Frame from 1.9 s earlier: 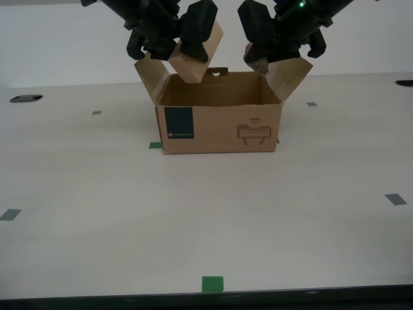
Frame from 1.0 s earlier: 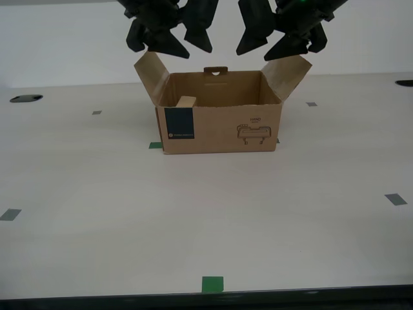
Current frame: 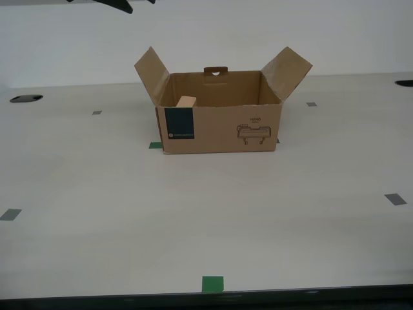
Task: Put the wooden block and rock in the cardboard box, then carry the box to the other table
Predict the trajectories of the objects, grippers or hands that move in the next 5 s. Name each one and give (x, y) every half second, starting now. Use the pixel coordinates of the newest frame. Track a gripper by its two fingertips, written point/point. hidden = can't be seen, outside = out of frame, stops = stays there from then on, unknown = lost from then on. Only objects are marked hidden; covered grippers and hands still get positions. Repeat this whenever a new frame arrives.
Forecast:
open cardboard box: (219, 108) (219, 108) (219, 108) (219, 108) (219, 108) (219, 108) (219, 108) (219, 108) (220, 105) (221, 96) (222, 88)
light wooden block: (187, 116) (187, 116) (187, 116) (187, 116) (187, 116) (187, 116) (187, 116) (187, 116) (187, 114) (188, 108) (187, 102)
left gripper: (132, 13)/(154, 3) (127, 33)/(149, 24) (134, 50)/(156, 42) (140, 70)/(161, 63) (142, 81)/(162, 73) (145, 81)/(166, 73) (147, 91)/(170, 82) (149, 82)/(167, 76) (156, 78)/(159, 77) (154, 75)/(157, 73) (151, 69)/(155, 68)
right gripper: outside outside outside (288, 47)/(313, 53) (274, 70)/(299, 76) (268, 78)/(294, 84) (266, 78)/(292, 84) (269, 79)/(288, 82) (273, 77)/(277, 78) (274, 63)/(278, 65) (275, 53)/(279, 55)

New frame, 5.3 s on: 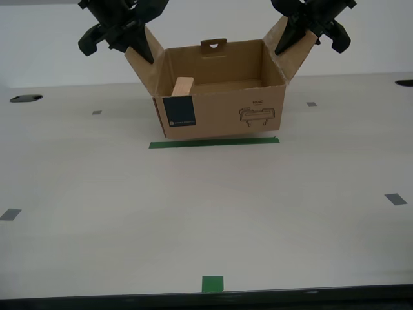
open cardboard box: (219, 87) (220, 90) (219, 93) (218, 96) (216, 97) (214, 93) (217, 85) (222, 73) (220, 73) (220, 77) (220, 81)
light wooden block: (184, 99) (184, 103) (184, 106) (182, 109) (180, 109) (176, 103) (179, 95) (184, 88) (180, 83) (179, 86) (180, 92)
left gripper: (150, 65)/(153, 63) (150, 67)/(153, 65) (148, 68)/(151, 67) (146, 71)/(149, 69) (145, 70)/(148, 69) (143, 61)/(146, 60) (147, 54)/(150, 53) (150, 49)/(154, 47) (148, 39)/(151, 38) (146, 41)/(150, 40) (145, 47)/(149, 46)
right gripper: (276, 54)/(279, 56) (277, 58)/(280, 60) (276, 60)/(280, 62) (276, 62)/(280, 64) (276, 64)/(280, 66) (277, 65)/(281, 67) (278, 58)/(282, 60) (278, 41)/(282, 43) (283, 48)/(287, 50) (284, 53)/(288, 55) (285, 54)/(289, 56)

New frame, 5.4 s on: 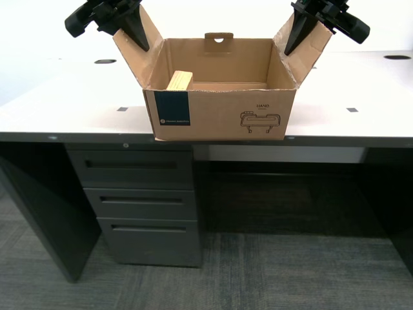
open cardboard box: (220, 85) (218, 85) (219, 85) (214, 84) (210, 84) (212, 88) (214, 93) (216, 92) (216, 91) (217, 92) (218, 93)
light wooden block: (181, 96) (180, 97) (180, 97) (176, 97) (173, 96) (174, 103) (177, 110) (178, 107) (178, 106) (179, 107) (180, 108)
left gripper: (145, 52)/(148, 51) (144, 53)/(147, 52) (144, 54)/(147, 52) (141, 53)/(144, 52) (140, 52)/(143, 51) (138, 59)/(141, 58) (138, 70)/(141, 68) (141, 67)/(144, 65) stops
right gripper: (285, 55)/(289, 56) (284, 53)/(288, 55) (284, 52)/(288, 54) (278, 53)/(282, 55) (274, 55)/(277, 56) (274, 55)/(277, 56) (275, 56)/(279, 57) (277, 57)/(281, 58) stops

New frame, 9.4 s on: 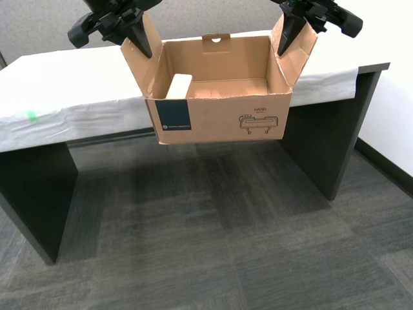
open cardboard box: (218, 86) (219, 85) (220, 91) (222, 99) (219, 101) (208, 101) (197, 102) (196, 97) (195, 93) (195, 90) (202, 93)
light wooden block: (180, 99) (181, 100) (182, 107) (184, 121) (180, 121) (167, 121) (154, 120) (155, 112) (156, 104) (158, 98) (166, 104)
left gripper: (148, 59)/(151, 57) (149, 58)/(152, 57) (147, 68)/(151, 66) (144, 86)/(147, 85) (140, 85)/(144, 83) (127, 81)/(130, 80) (113, 78)/(116, 77) (119, 69)/(122, 68) (124, 60)/(128, 59) (130, 55)/(133, 53) (136, 64)/(140, 63)
right gripper: (278, 56)/(282, 57) (279, 55)/(283, 56) (280, 58)/(284, 59) (278, 59)/(282, 60) (278, 60)/(281, 62) (269, 62)/(273, 63) (261, 63)/(265, 65) stops

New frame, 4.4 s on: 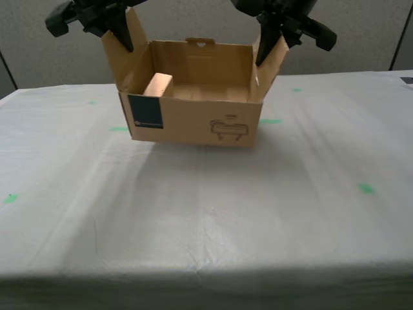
open cardboard box: (194, 89) (200, 93) (207, 96) (211, 100) (210, 101) (209, 111) stops
light wooden block: (157, 97) (165, 103) (172, 109) (178, 115) (176, 115) (177, 120) stops
left gripper: (129, 53)/(132, 52) (135, 62)/(138, 61) (141, 72)/(145, 71) (146, 80)/(149, 79) (145, 81)/(149, 80) (140, 80)/(151, 79) (134, 82)/(156, 77) (129, 85)/(156, 79) (123, 73)/(150, 67) (100, 16)/(128, 12) outside
right gripper: (257, 66)/(261, 67) (260, 66)/(264, 67) (263, 65)/(267, 67) (265, 67)/(269, 68) (263, 69)/(267, 70) (261, 67)/(273, 69) (253, 63)/(282, 71) (248, 62)/(286, 73) (250, 51)/(286, 65) (275, 9)/(309, 16) outside

